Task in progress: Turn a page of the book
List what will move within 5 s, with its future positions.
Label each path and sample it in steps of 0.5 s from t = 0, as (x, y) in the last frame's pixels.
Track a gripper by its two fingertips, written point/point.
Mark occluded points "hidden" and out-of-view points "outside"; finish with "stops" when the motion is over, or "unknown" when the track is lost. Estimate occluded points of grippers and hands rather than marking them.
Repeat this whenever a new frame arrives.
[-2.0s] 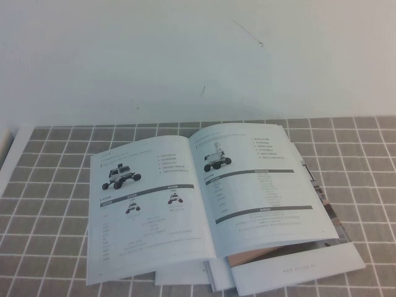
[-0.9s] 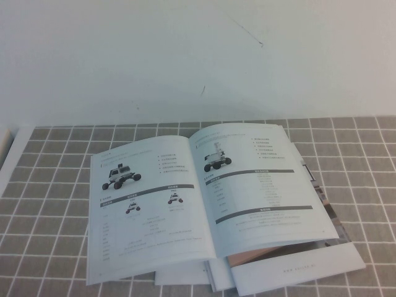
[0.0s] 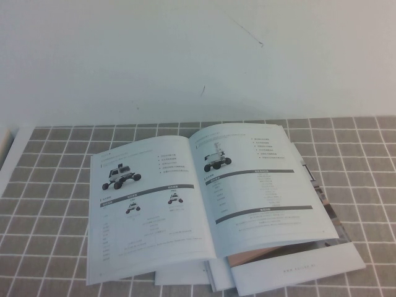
left gripper: outside outside outside outside outside outside outside outside outside (114, 165)/(114, 174) (132, 182)/(132, 191)

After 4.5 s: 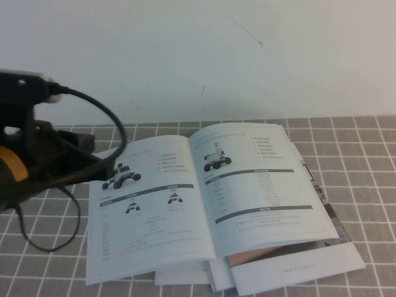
open white robot catalogue: (207, 199) (207, 199) (207, 199) (207, 199) (207, 199) (207, 199) (207, 199) (207, 199) (207, 197) (207, 190) (207, 198)
left gripper: (114, 165)/(114, 174) (132, 182)/(132, 191) (149, 199)/(149, 207) (163, 211)/(163, 219) (178, 180)/(177, 189) (200, 180)/(199, 189) (200, 184)/(199, 193) (200, 187)/(199, 196) (200, 187)/(199, 196) (200, 188)/(199, 197) (200, 192)/(198, 200)
right gripper: outside outside outside (286, 196)/(291, 200) (277, 148)/(281, 153) (283, 161)/(287, 166) (274, 170)/(286, 170) (277, 175)/(295, 173) (285, 176)/(303, 176) (275, 158)/(295, 156) (285, 189)/(302, 189)

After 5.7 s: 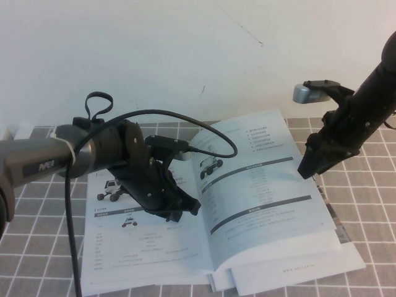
open white robot catalogue: (206, 204) (206, 207) (206, 207) (206, 204) (206, 198) (206, 195) (206, 196) (206, 203) stops
right gripper: (301, 175)/(319, 173) (285, 172)/(300, 171) (287, 177)/(304, 178) (280, 170)/(300, 172) (268, 141)/(288, 143) (262, 116)/(281, 118) (266, 109)/(282, 113) (286, 141)/(300, 145) (293, 158)/(308, 161) (295, 148)/(309, 152) (290, 155)/(304, 158)

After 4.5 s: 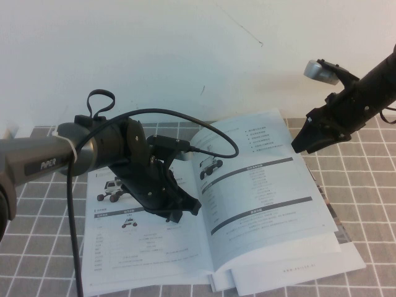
open white robot catalogue: (206, 204) (206, 205) (206, 207) (206, 206) (206, 204) (206, 202) (206, 196) stops
left gripper: (200, 205)/(196, 213) (200, 205)/(196, 213) (200, 205)/(196, 213) (200, 205)/(196, 213) (200, 205)/(196, 213) (200, 205)/(196, 213) (200, 205)/(196, 213) (199, 202)/(194, 211) (191, 182)/(186, 192) (208, 186)/(200, 198) (267, 244)/(255, 257)
right gripper: (295, 148)/(309, 152) (290, 155)/(304, 158) (286, 161)/(300, 165) (279, 164)/(294, 168) (272, 164)/(288, 169) (264, 165)/(282, 170) (251, 144)/(274, 147) (229, 129)/(241, 132) (215, 122)/(235, 128) (204, 132)/(228, 136) (204, 131)/(228, 136)

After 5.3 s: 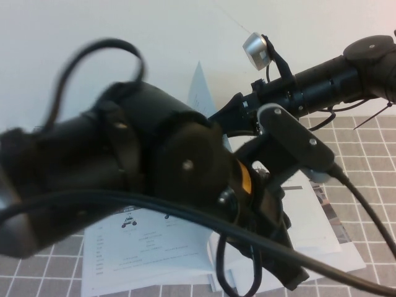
open white robot catalogue: (205, 194) (205, 194) (205, 194) (205, 194) (204, 197) (205, 205) stops
left gripper: (306, 276)/(292, 288) (278, 258)/(265, 267) (288, 247)/(275, 257) (296, 254)/(285, 264) (278, 245)/(267, 255) (265, 241)/(254, 251) (248, 233)/(239, 243) (228, 221)/(221, 231) (207, 210)/(203, 219) (196, 166)/(191, 176) outside
right gripper: (203, 129)/(228, 135) (203, 128)/(227, 134) (202, 126)/(226, 132) (202, 126)/(226, 132) (202, 125)/(225, 131) (217, 143)/(233, 147) (234, 164)/(245, 167) (250, 184)/(258, 189) (266, 205)/(271, 210) (270, 167)/(275, 172) (327, 97)/(335, 105)

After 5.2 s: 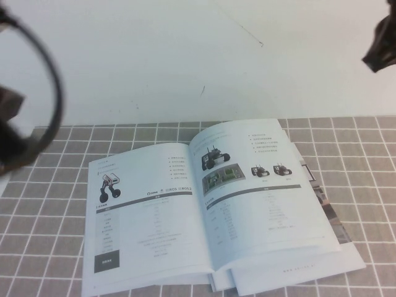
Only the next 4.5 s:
left gripper: outside (26, 239)/(28, 244) (63, 235)/(70, 240) (66, 236)/(73, 240) (66, 236)/(73, 240) outside outside outside outside outside

